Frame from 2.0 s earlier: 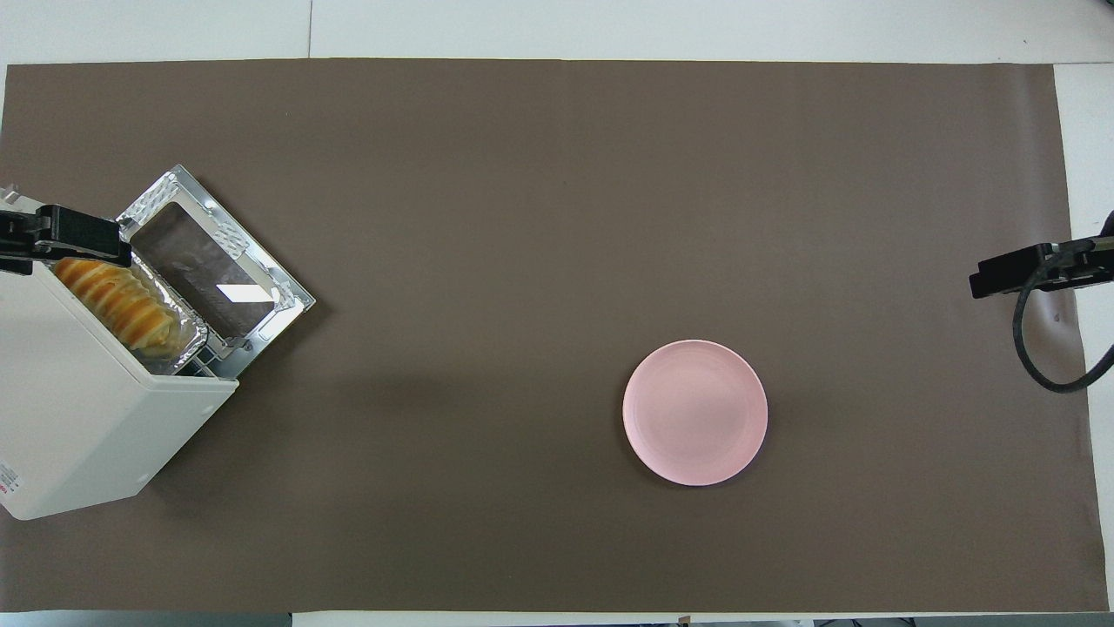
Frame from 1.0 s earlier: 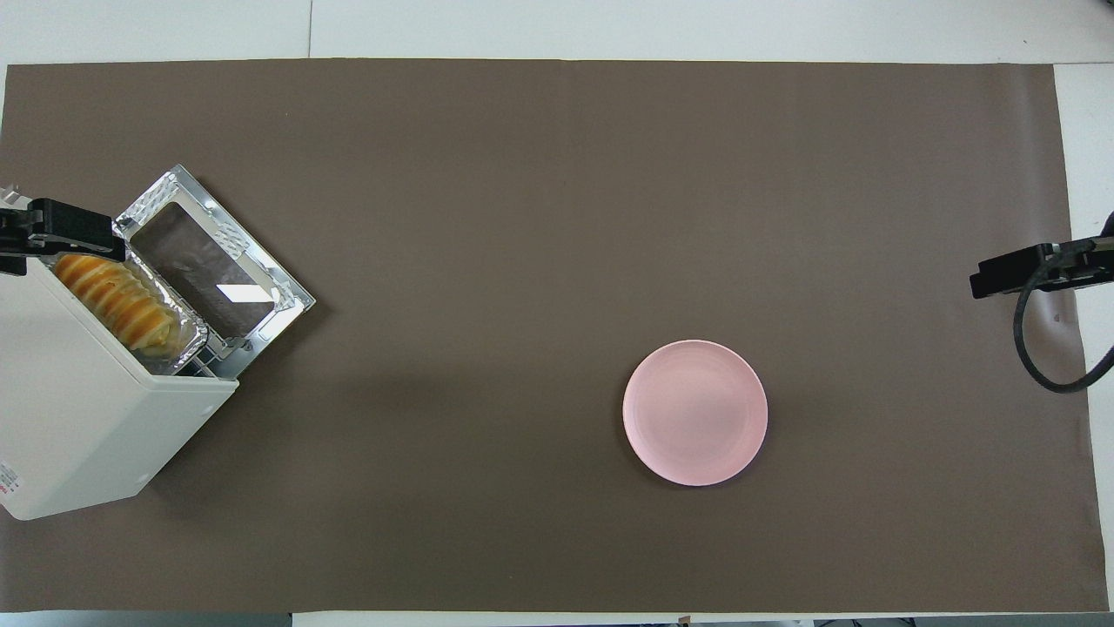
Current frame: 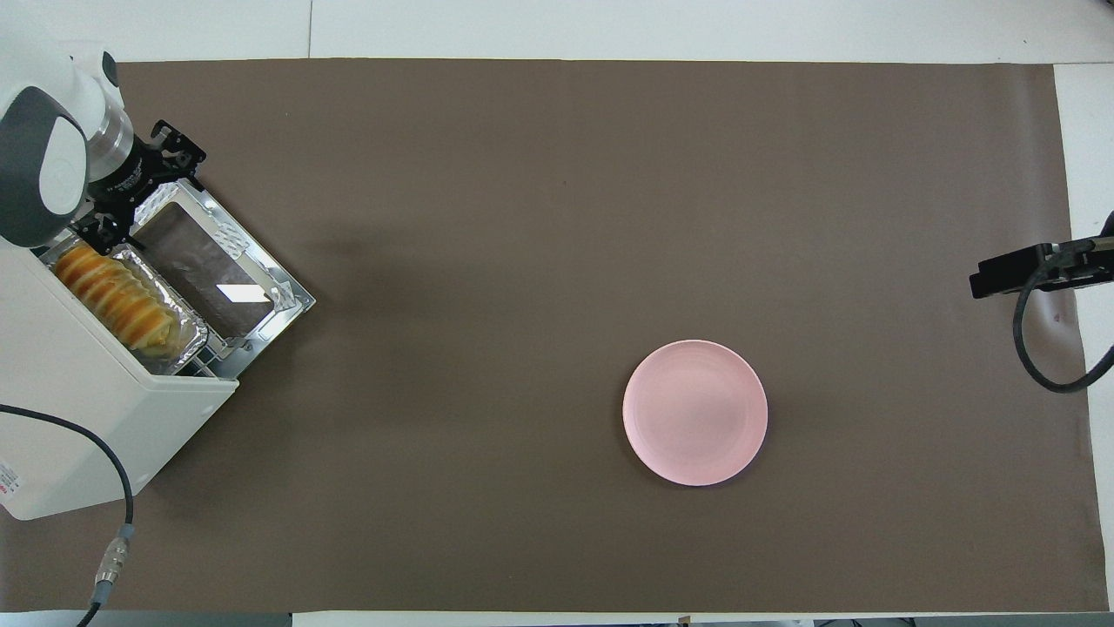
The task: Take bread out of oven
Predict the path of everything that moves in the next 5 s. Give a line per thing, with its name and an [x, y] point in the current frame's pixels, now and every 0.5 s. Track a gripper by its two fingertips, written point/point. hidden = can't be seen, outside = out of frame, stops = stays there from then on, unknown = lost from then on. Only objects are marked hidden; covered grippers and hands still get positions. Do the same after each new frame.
aluminium foil tray: [124, 300] [124, 300] [124, 300] [128, 298] [139, 296] [147, 272] [234, 223] [395, 225] [484, 265] [505, 287] [505, 287]
golden ridged bread loaf: [117, 298] [117, 298] [117, 298] [123, 296] [137, 292] [150, 261] [242, 201] [403, 208] [491, 250] [510, 272] [510, 272]
robot's left gripper: [191, 186]/[136, 240] [196, 214]/[147, 270] [209, 236]/[163, 291] [214, 243]/[172, 296] [202, 267]/[179, 296] [179, 267]/[178, 267] [294, 171]/[293, 172] [475, 238]/[474, 238] [539, 303]/[538, 303] [549, 275]/[513, 276] [421, 190]/[346, 210]
robot's right gripper: [1073, 276]/[979, 285] [1066, 276]/[972, 287] [1066, 277]/[972, 288] [1066, 277]/[971, 288] [1066, 278]/[971, 288] [1065, 285]/[971, 296] [1064, 286]/[970, 297] [1064, 286]/[970, 297] [1071, 287]/[977, 296] [1071, 288]/[978, 297] [996, 289]/[902, 293]

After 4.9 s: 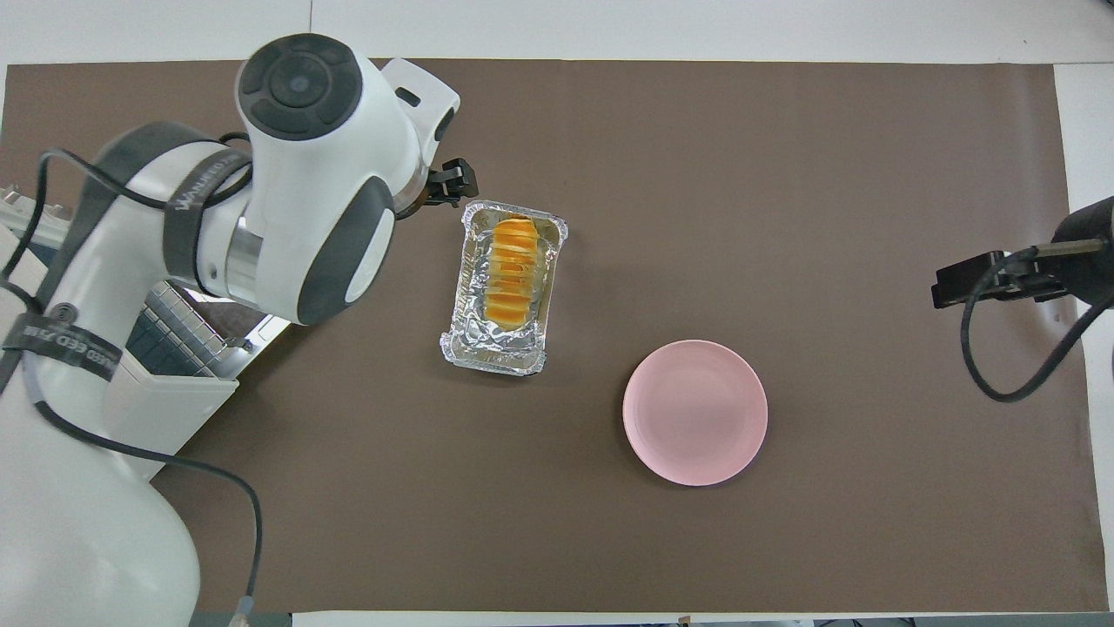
aluminium foil tray: [505, 287] [505, 287] [505, 287] [505, 287] [505, 287] [505, 287] [506, 286] [517, 278] [550, 255] [655, 212] [721, 204]
golden ridged bread loaf: [510, 272] [510, 272] [510, 272] [510, 272] [510, 272] [510, 272] [512, 270] [526, 261] [559, 238] [660, 197] [719, 191]
robot's left gripper: [461, 199]/[388, 215] [278, 183]/[197, 208] [148, 206]/[60, 234] [115, 234]/[25, 263] [116, 283]/[24, 307] stops
robot's right gripper: [1043, 290]/[949, 297] [847, 296]/[758, 291] [696, 286]/[622, 273] [609, 320]/[545, 305] [602, 296]/[543, 278] [601, 297]/[542, 283] [583, 288]/[542, 281] [562, 285]/[561, 284] [604, 244]/[603, 244] [738, 188]/[737, 188] [765, 195]/[764, 195]

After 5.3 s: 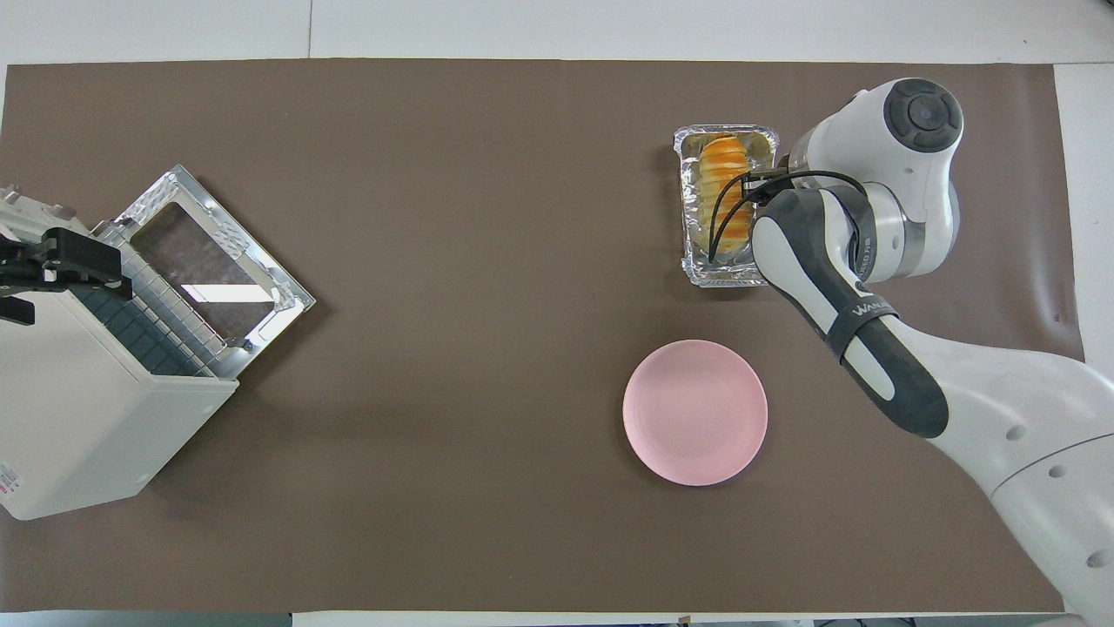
golden ridged bread loaf: [724, 193] [724, 193] [724, 193] [724, 193] [724, 193] [729, 195] [740, 220] [723, 304] [708, 370] [706, 386] [701, 390]
robot's right gripper: [768, 200]/[761, 201] [800, 194]/[745, 199] [777, 192]/[716, 200] [757, 194]/[701, 199] [734, 195]/[724, 196] [739, 198]/[733, 198] [756, 211]/[749, 212] [730, 325]/[723, 325] [714, 387]/[708, 387] [709, 393]/[703, 393] [729, 387]/[683, 390]

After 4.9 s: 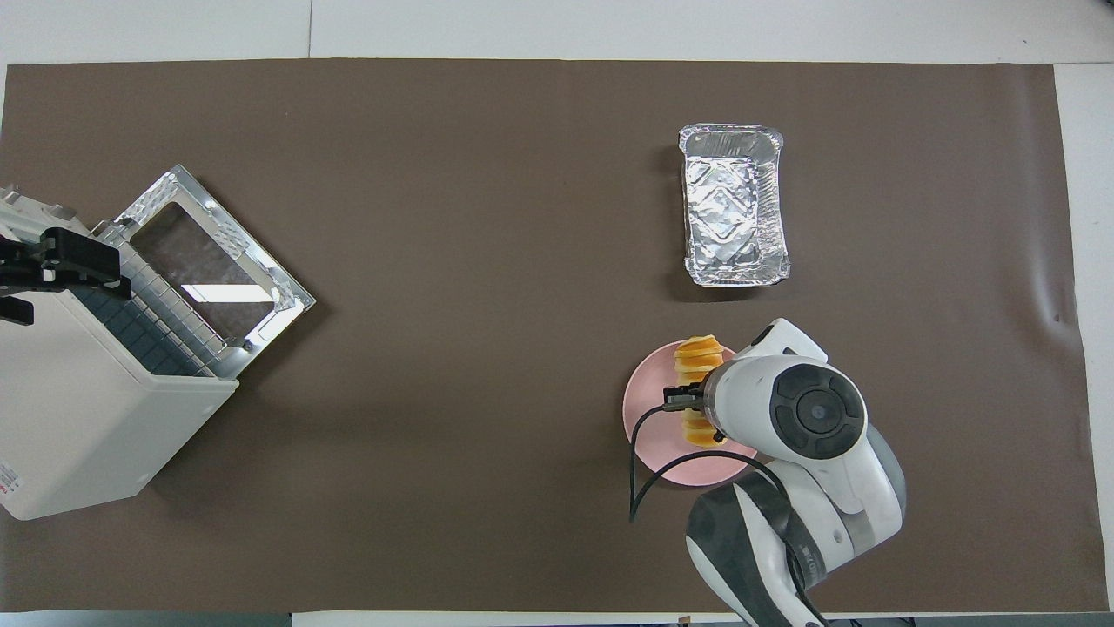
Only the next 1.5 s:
robot's right gripper: [724, 389]/[687, 392] [776, 343]/[703, 350] [972, 291]/[887, 304] [1061, 317]/[963, 331]

